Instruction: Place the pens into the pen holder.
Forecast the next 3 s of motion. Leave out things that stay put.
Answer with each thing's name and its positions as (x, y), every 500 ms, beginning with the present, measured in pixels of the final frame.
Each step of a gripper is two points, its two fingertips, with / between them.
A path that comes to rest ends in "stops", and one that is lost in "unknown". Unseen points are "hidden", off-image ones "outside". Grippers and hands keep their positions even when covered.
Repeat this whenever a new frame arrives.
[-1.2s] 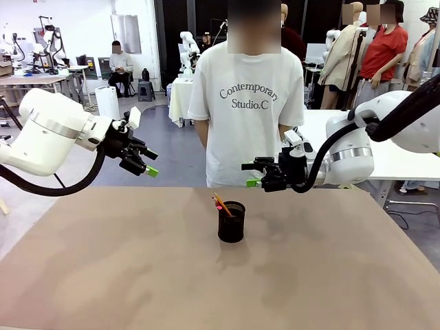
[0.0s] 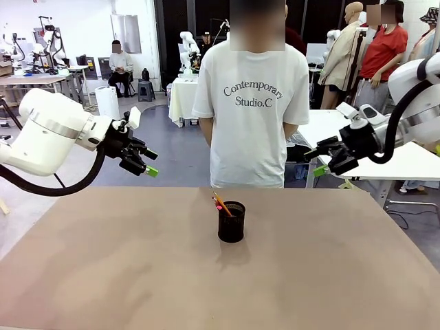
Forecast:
robot's right gripper: (307, 157)/(315, 171) (319, 153)/(325, 166) stops

